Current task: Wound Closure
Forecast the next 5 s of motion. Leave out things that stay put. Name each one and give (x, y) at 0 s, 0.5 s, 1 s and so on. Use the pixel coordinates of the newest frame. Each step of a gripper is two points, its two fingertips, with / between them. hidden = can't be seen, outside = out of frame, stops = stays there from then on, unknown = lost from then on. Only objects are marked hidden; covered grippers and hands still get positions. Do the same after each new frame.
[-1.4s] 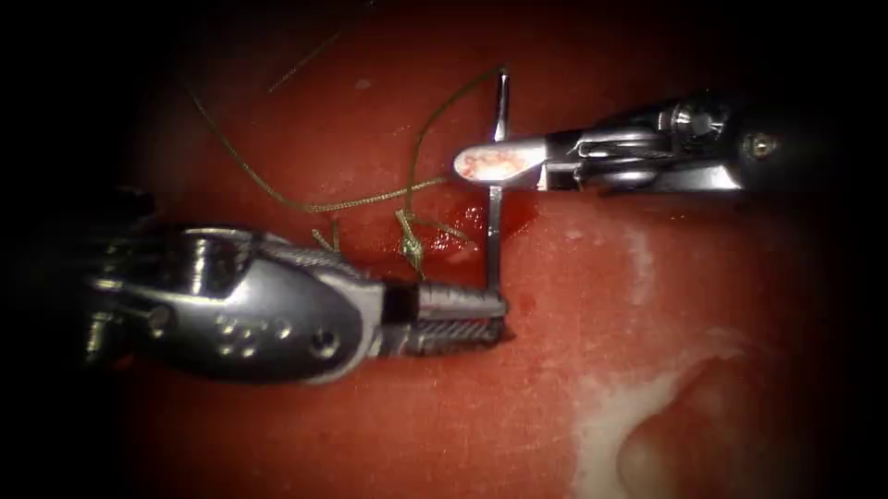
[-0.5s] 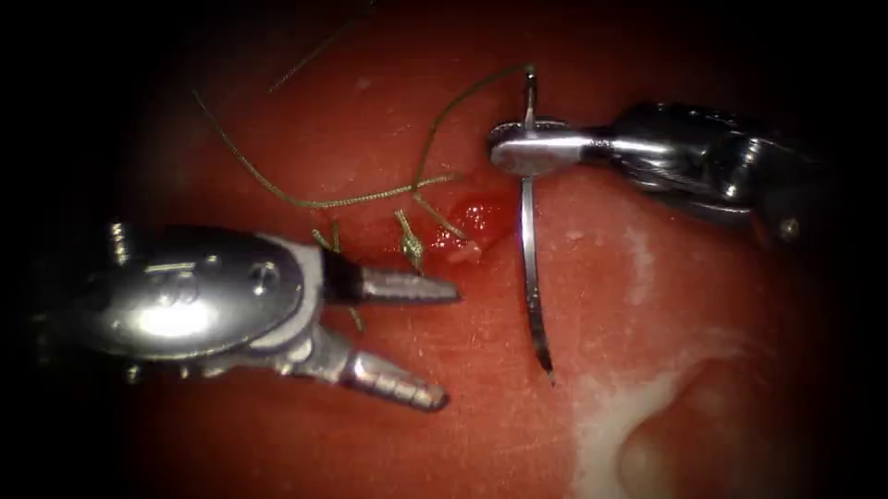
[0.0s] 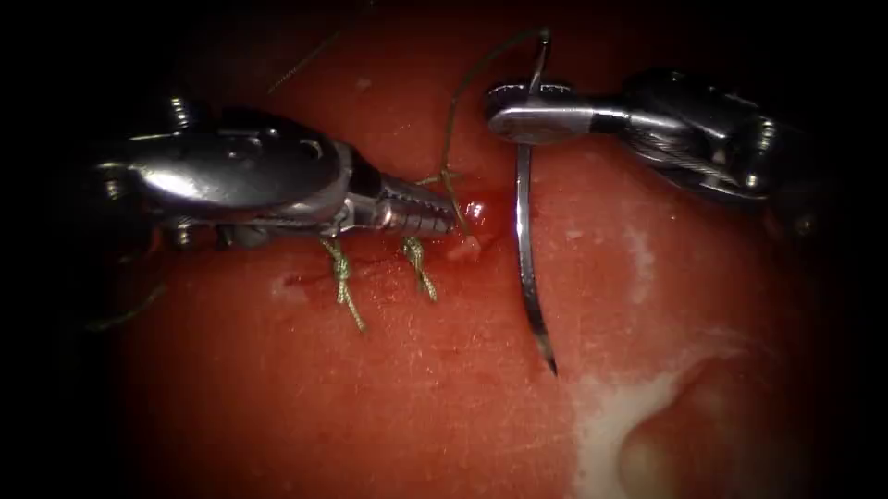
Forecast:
curved metal suture needle: (524, 205) (521, 216) (518, 226) (520, 220) (509, 178) (478, 152) (466, 169) (476, 170) (466, 174) (473, 183) (478, 188)
green suture thread: (402, 152) (402, 147) (402, 142) (402, 136) (405, 134) (407, 139) (405, 139) (405, 147) (403, 139) stops
left gripper: (457, 215)/(452, 227) (457, 229)/(449, 240) (457, 243)/(446, 252) (460, 249)/(447, 259) (460, 248)/(446, 260) (456, 248)/(442, 261) (468, 243)/(455, 256) (463, 266)/(468, 319) (493, 325)/(499, 377) (480, 332)/(486, 383) (480, 338)/(484, 388)
right gripper: (487, 100)/(490, 123) (481, 110)/(484, 133) (474, 120)/(479, 143) (478, 111)/(483, 132) (479, 67)/(480, 86) (454, 46)/(450, 67) (434, 73)/(431, 100) (445, 66)/(441, 96) (435, 73)/(435, 106) (438, 91)/(441, 126) (442, 101)/(446, 136)

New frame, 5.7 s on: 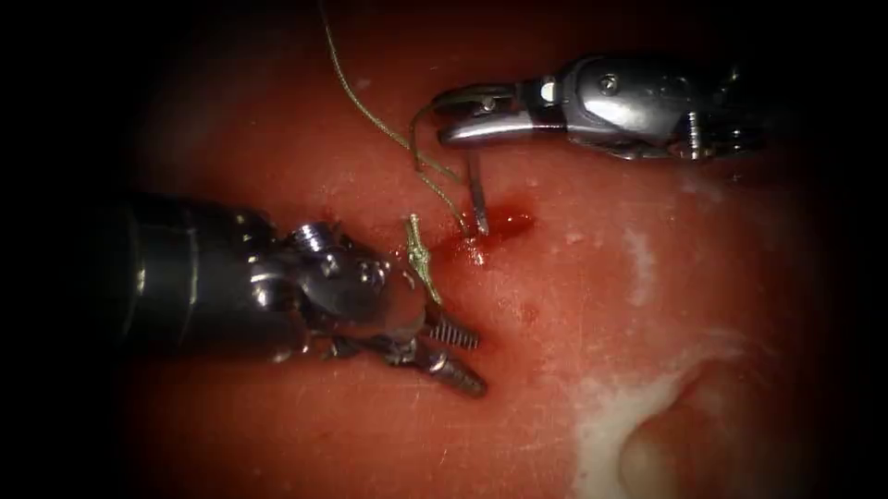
curved metal suture needle: (476, 191) (475, 194) (475, 200) (477, 215) (479, 230) (488, 257) (506, 270) (513, 249) (506, 249) (481, 253) (480, 273)
green suture thread: (405, 140) (407, 138) (408, 136) (404, 136) (400, 136) (395, 135) (405, 135) (428, 136) (425, 137) (411, 139) (406, 160)
left gripper: (479, 342)/(484, 392) (485, 350)/(491, 398) (489, 357)/(496, 404) (484, 359)/(492, 406) (479, 361)/(488, 409) (475, 356)/(483, 405) (479, 357)/(480, 416) (509, 347)/(504, 422) (559, 313)/(550, 381) (570, 330)/(561, 361) (578, 305)/(579, 337)
right gripper: (434, 101)/(440, 136) (434, 96)/(437, 127) (434, 96)/(434, 125) (430, 116)/(433, 144) (426, 137)/(431, 164) (428, 175)/(435, 199) (452, 175)/(460, 210) (480, 121)/(490, 177) (475, 126)/(485, 182) (480, 129)/(488, 188) (512, 139)/(523, 201)

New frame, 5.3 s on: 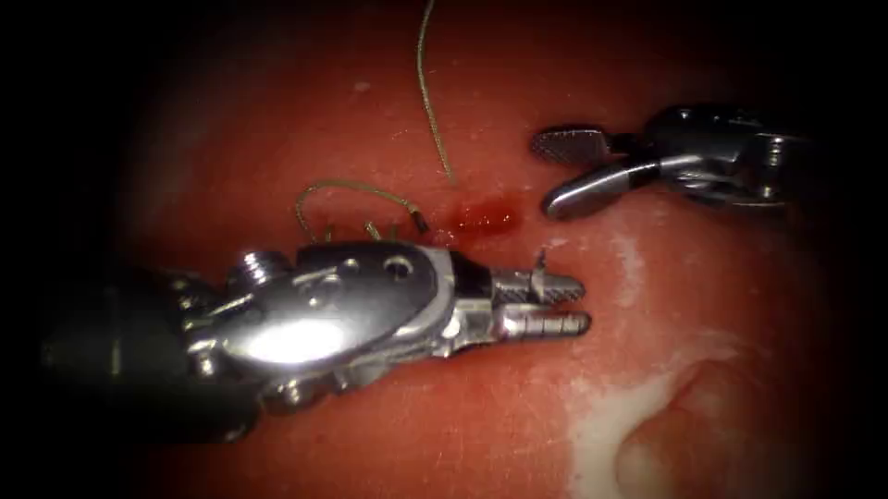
curved metal suture needle: (479, 284) (436, 278) (369, 255) (276, 177) (251, 137) (243, 108) hidden hidden hidden hidden hidden
green suture thread: (402, 173) (442, 162) (451, 170) (437, 162) (430, 153) (427, 146) (388, 203) (349, 261) (328, 279) (326, 272) (348, 309)
left gripper: (583, 290)/(590, 323) (503, 253)/(498, 281) (424, 197)/(408, 222) (272, 41)/(258, 60) outside outside outside outside outside outside outside
right gripper: (531, 144)/(544, 209) (541, 202)/(567, 292) (476, 235)/(497, 326) (461, 243)/(476, 330) (471, 256)/(479, 312) (483, 272)/(483, 290) (493, 297)/(502, 365) (502, 323)/(521, 440) (507, 290)/(520, 403) (489, 295)/(490, 329) (469, 424)/(471, 445)

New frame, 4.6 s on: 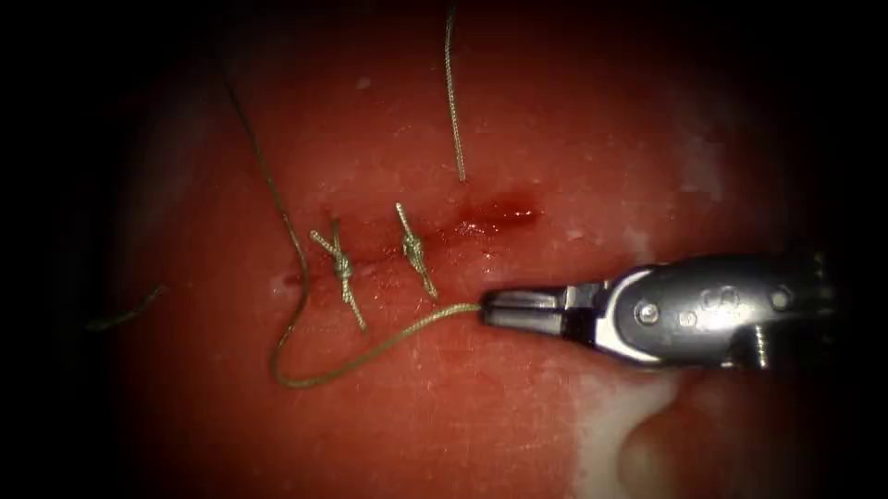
green suture thread: (326, 270) (354, 319) (385, 297) (417, 275) (415, 270) (404, 270) (383, 298) (326, 305) (326, 305) (326, 305) (361, 295)
right gripper: (484, 299)/(483, 316) (465, 455)/(468, 477) (519, 402)/(534, 477) (573, 349)/(601, 477) (549, 342)/(568, 434) (504, 347)/(509, 380) outside outside (555, 328)/(581, 464) (494, 283)/(504, 380) (475, 391)/(484, 439)

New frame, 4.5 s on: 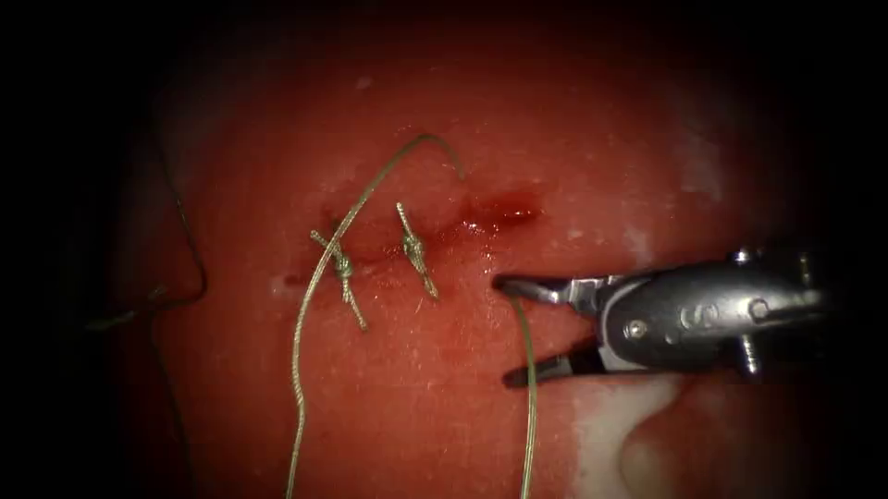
green suture thread: (326, 305) (361, 295) (395, 284) (386, 294) (382, 298) (382, 298) (382, 300) (382, 302) (382, 305) stops
right gripper: (494, 283)/(504, 380) (475, 391)/(484, 439) (455, 497)/(463, 497) (520, 382)/(542, 471) (526, 299)/(546, 408) (503, 301)/(509, 351) (493, 341)/(499, 374) (486, 378)/(503, 437) (480, 414)/(506, 497) (468, 293)/(476, 369) (456, 172)/(446, 239)

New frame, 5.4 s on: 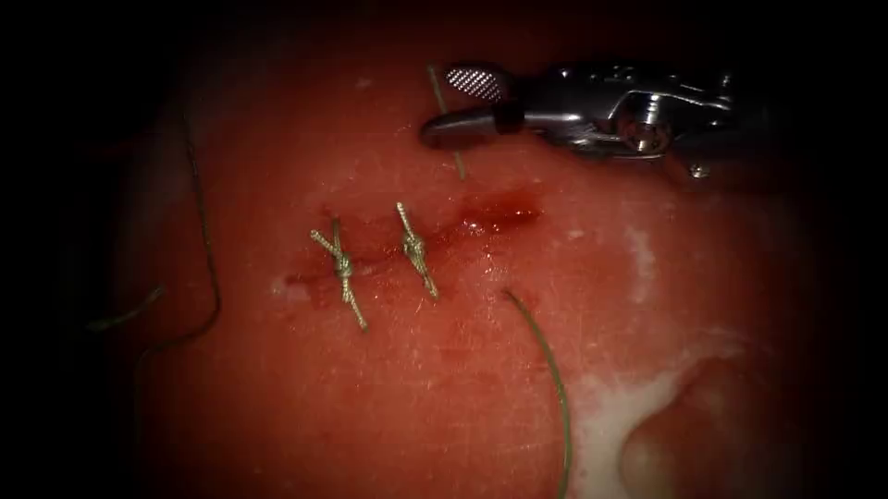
green suture thread: (388, 312) (388, 309) (391, 305) (437, 302) (466, 317) (416, 347) (417, 346) (420, 345) (422, 344) (429, 332) (451, 298)
left gripper: outside outside outside outside outside outside (205, 183)/(133, 309) (205, 274)/(162, 355) (204, 364)/(190, 400) (253, 392)/(251, 410) (388, 353)/(386, 370)
right gripper: (447, 75)/(422, 134) (422, 76)/(417, 93) (437, 43)/(424, 80) (454, 26)/(432, 90) (485, 29)/(464, 90) (522, 44)/(503, 111) (560, 67)/(545, 143) (554, 76)/(541, 157) (549, 85)/(537, 171) (535, 119)/(531, 226) (498, 223)/(520, 383)

